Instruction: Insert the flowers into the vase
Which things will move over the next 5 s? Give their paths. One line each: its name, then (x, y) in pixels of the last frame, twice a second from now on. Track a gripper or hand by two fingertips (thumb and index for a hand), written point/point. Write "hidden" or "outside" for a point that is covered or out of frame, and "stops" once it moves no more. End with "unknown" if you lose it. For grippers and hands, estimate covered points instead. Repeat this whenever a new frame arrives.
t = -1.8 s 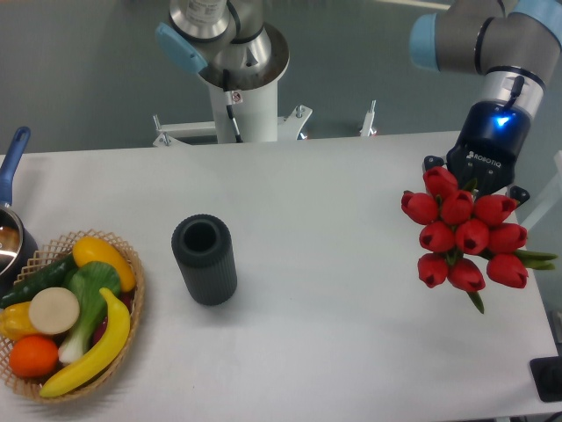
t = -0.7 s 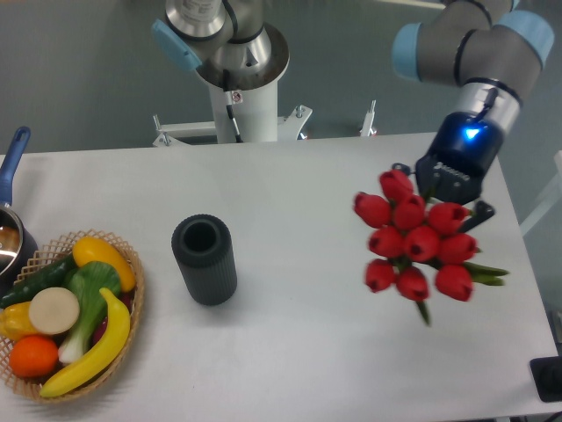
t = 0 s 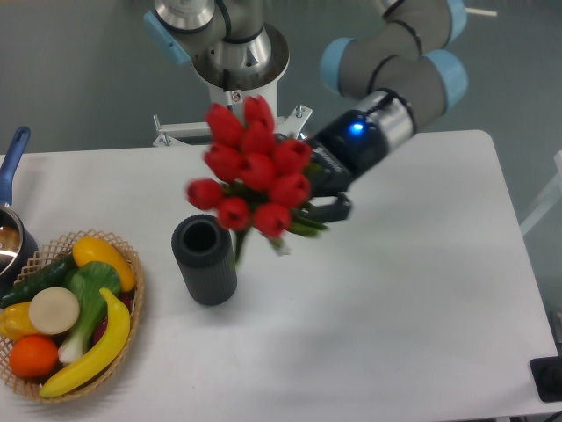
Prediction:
red tulip bouquet: (256, 176) (164, 156) (167, 159) (169, 162) (177, 172) (186, 182) (191, 194) (193, 200) (200, 204) (210, 208) (218, 208)
gripper: (268, 229)/(255, 215) (174, 207)/(164, 191) (156, 200)/(147, 185) (166, 200)/(157, 186) (179, 215)/(170, 200) (188, 219)/(178, 205) (195, 231)/(185, 217) (196, 234)/(185, 218) (201, 240)/(187, 220) (214, 244)/(191, 213) (220, 246)/(191, 206)

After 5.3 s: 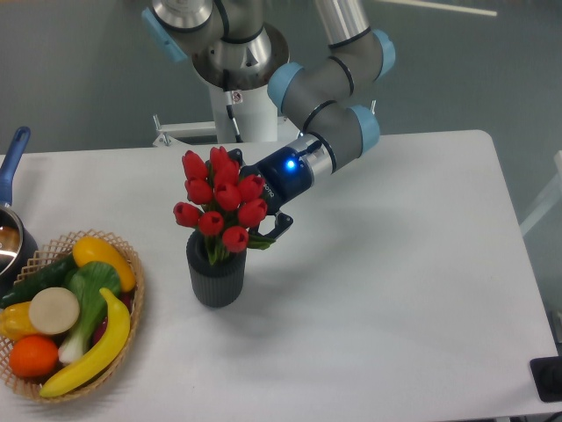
red tulip bouquet: (222, 207) (215, 210) (212, 213) (212, 212) (207, 212) (199, 219) (197, 221) (197, 221) (195, 222) (187, 227) (168, 274)
dark grey ribbed vase: (216, 263) (212, 261) (212, 260) (212, 260) (212, 260) (212, 260) (212, 260) (212, 260) (210, 261) (204, 264) (189, 309)
human hand: outside outside outside outside outside outside outside outside (191, 314)/(241, 292) (184, 293)/(239, 266) (184, 408)/(215, 371)
gripper: (226, 247)/(192, 201) (225, 245)/(189, 200) (227, 248)/(191, 205) (231, 244)/(195, 205) (239, 239)/(202, 203) (252, 227)/(215, 195) (329, 193)/(287, 172) (370, 164)/(326, 145) (373, 157)/(327, 136) (364, 172)/(321, 148) (349, 151)/(307, 127)

